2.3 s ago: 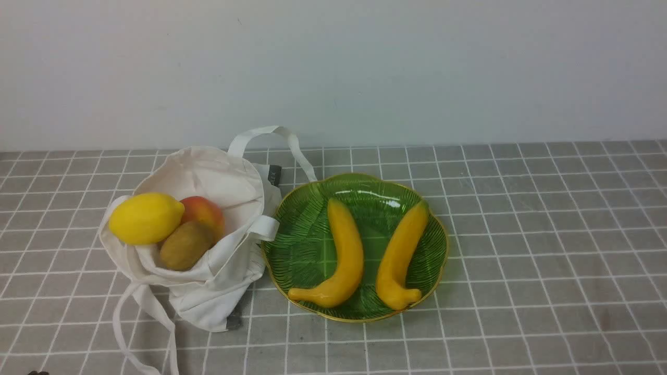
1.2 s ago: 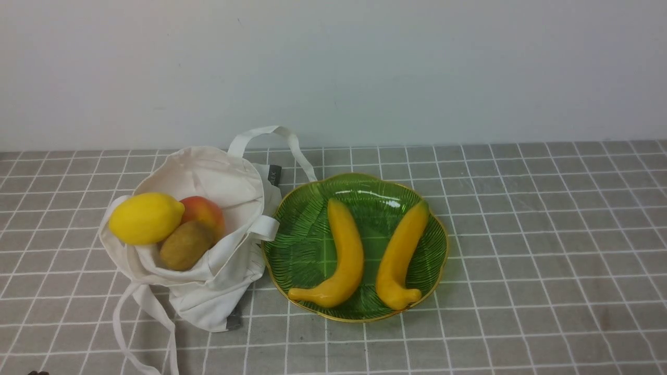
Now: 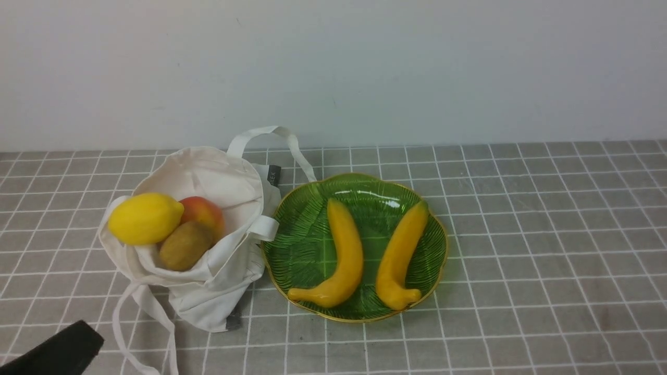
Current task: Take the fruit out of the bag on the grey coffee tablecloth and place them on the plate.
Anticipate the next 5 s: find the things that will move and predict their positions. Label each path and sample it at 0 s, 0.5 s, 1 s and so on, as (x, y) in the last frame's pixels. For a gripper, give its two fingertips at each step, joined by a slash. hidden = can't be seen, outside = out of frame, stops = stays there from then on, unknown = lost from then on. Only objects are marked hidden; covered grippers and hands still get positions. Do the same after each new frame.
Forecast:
yellow lemon: (146, 219) (146, 219) (146, 219) (146, 219) (151, 226) (151, 225) (151, 224) (151, 224) (152, 225) (135, 198) (175, 185)
red mango: (198, 219) (198, 219) (198, 219) (198, 219) (211, 210) stops
robot's left gripper: (85, 337)/(85, 337) (83, 289)/(87, 289) (87, 231)/(140, 214) (123, 229)/(163, 190) (145, 244)/(168, 209) (150, 224)/(150, 224) (96, 182)/(101, 183) (120, 189)/(145, 217) (135, 203)/(151, 240) (134, 209)/(147, 240) (138, 166)/(176, 182)

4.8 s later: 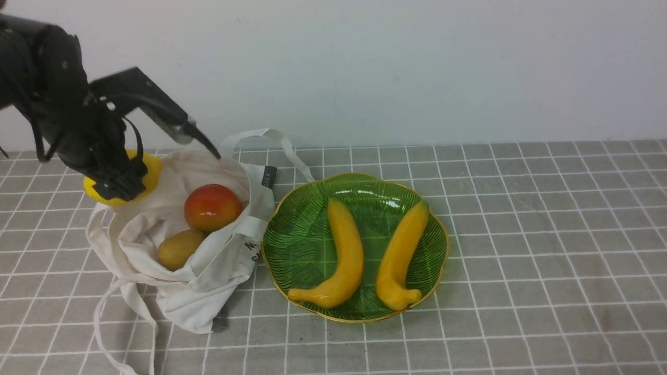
yellow lemon: (122, 177) (255, 198) (332, 218) (324, 236) (315, 252) (306, 256) stops
yellow banana: (340, 262) (340, 262) (343, 262) (350, 259) (356, 257) stops
robot's left gripper: (104, 164)/(132, 192) (257, 192)/(294, 198) (312, 213)/(354, 222) (323, 182)/(356, 189) (287, 93)/(287, 93) (121, 211)/(121, 211) outside outside (25, 368)/(25, 368) outside outside

